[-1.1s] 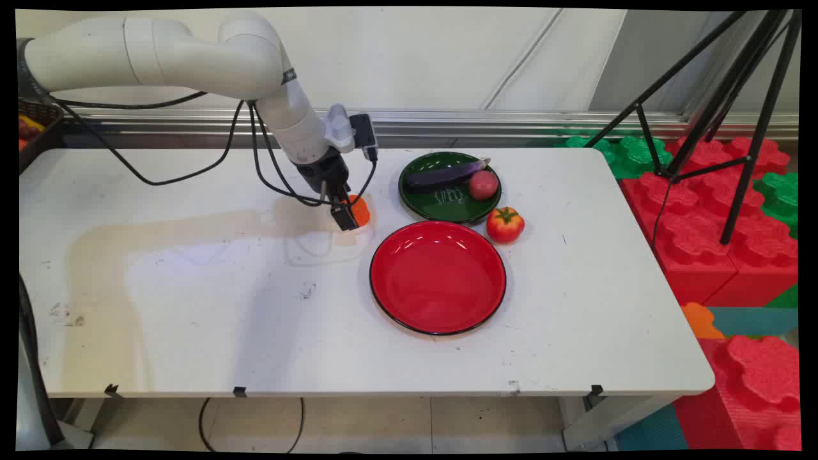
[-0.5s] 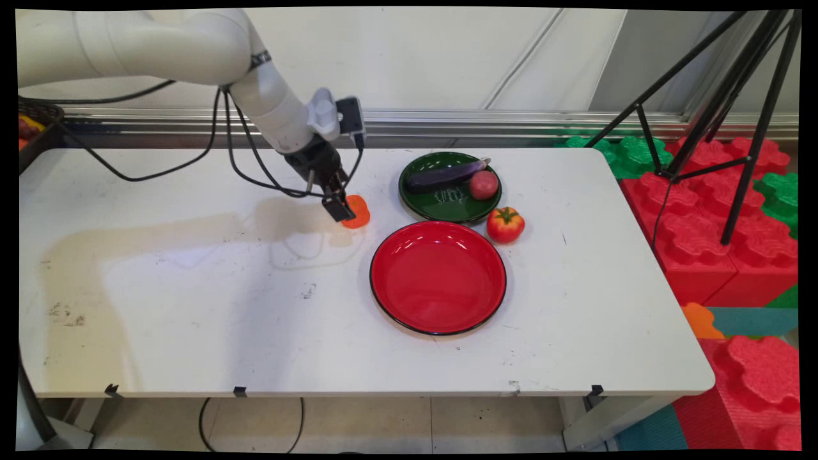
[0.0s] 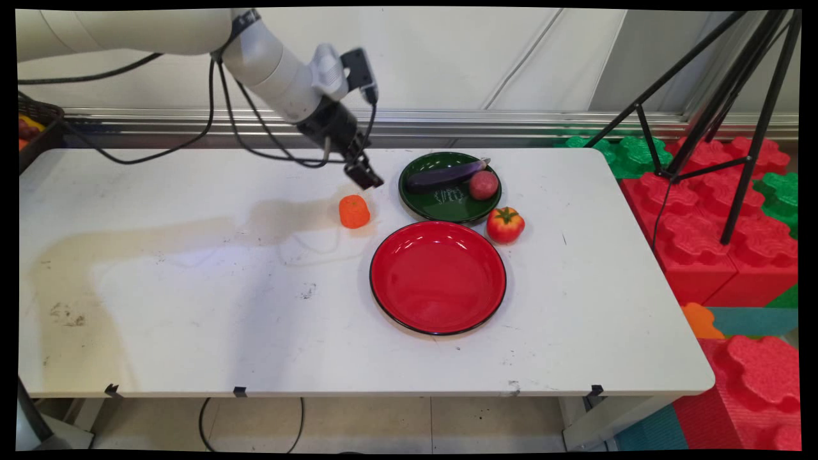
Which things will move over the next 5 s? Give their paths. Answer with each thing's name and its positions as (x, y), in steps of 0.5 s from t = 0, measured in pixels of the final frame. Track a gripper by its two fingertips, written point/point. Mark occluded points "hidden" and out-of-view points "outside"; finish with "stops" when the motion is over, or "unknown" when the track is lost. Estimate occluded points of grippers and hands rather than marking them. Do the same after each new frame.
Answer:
purple eggplant: (445, 175) (445, 175) (445, 175) (445, 175) (445, 175) (443, 170) (437, 156) (430, 142) (425, 176) (421, 212) (424, 227)
black robot gripper: (367, 188)/(380, 184) (399, 177)/(408, 172) (428, 169)/(433, 162) (440, 183)/(437, 166) (446, 185)/(440, 168) (448, 179)/(441, 165) (445, 165)/(437, 149) (441, 150)/(432, 135) (440, 186)/(429, 169) (438, 224)/(427, 206) (438, 241)/(428, 222)

